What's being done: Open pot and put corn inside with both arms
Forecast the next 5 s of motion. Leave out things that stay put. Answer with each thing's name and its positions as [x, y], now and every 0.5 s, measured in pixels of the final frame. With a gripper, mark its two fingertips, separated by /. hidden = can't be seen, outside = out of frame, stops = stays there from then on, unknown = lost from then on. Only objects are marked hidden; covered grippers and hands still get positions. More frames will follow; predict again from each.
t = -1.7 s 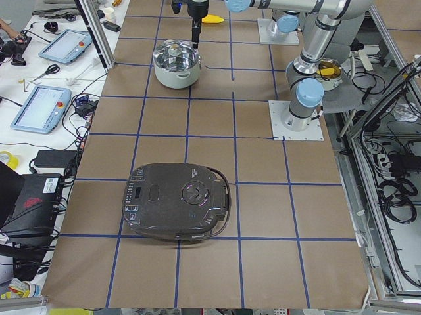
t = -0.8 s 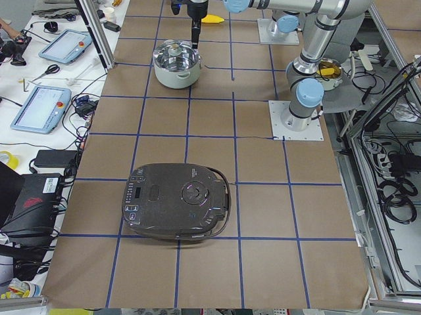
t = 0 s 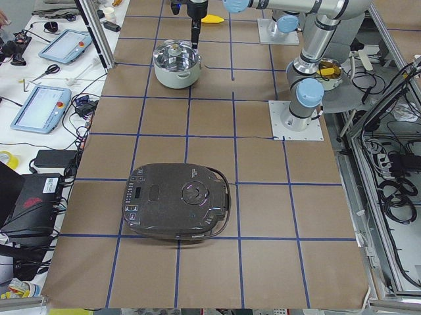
right gripper: [195, 49]/[195, 41] [194, 49]/[195, 42] [194, 49]/[194, 42] [193, 48]/[193, 41] [185, 46]/[185, 39] [176, 45]/[176, 37] [175, 48]/[176, 41] [175, 52]/[176, 44] [174, 54]/[175, 46] stops

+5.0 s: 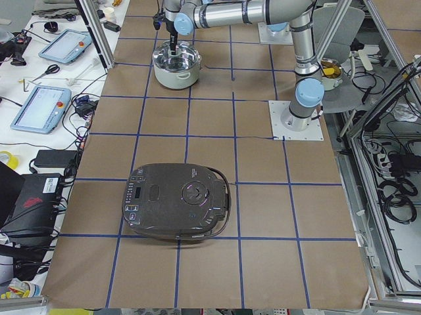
glass pot lid: [175, 54] [172, 51] [170, 48] [172, 74] [176, 107] [179, 131] [181, 133] [183, 135] stops
yellow corn cob: hidden hidden [210, 19] [205, 14] [197, 7] [191, 4] [187, 9] [184, 15] [180, 22] [177, 31] [173, 40]
left gripper: outside outside [205, 22]/[205, 17] [200, 17]/[200, 12] [193, 10]/[193, 5] [186, 6]/[186, 2] [182, 11]/[183, 6] [178, 16]/[179, 11] [174, 23]/[176, 18] [171, 31]/[173, 26] [168, 40]/[170, 35]
right gripper: [173, 54]/[174, 49] [170, 50]/[171, 45] [168, 47]/[168, 42] [170, 73]/[170, 68] [172, 106]/[173, 101] [175, 131]/[175, 125] [176, 133]/[177, 127] [178, 135]/[179, 128] [179, 131]/[179, 124] [178, 122]/[179, 115] [178, 113]/[178, 105]

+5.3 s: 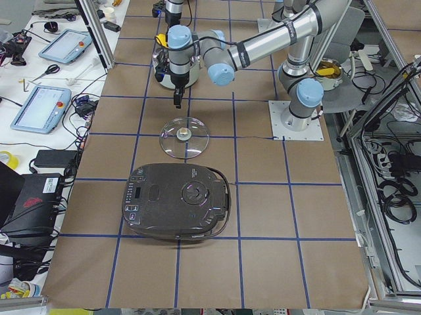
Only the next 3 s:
yellow corn cob: [171, 45] [175, 64] stops
left gripper: [166, 45]/[168, 39] [165, 48]/[167, 42] [164, 34]/[165, 28] [163, 18]/[163, 12] outside outside outside
right gripper: [178, 108]/[178, 100] [194, 72]/[194, 64] [200, 62]/[200, 54] [204, 55]/[205, 48] [199, 51]/[200, 43] [193, 47]/[194, 40] [190, 45]/[191, 37]

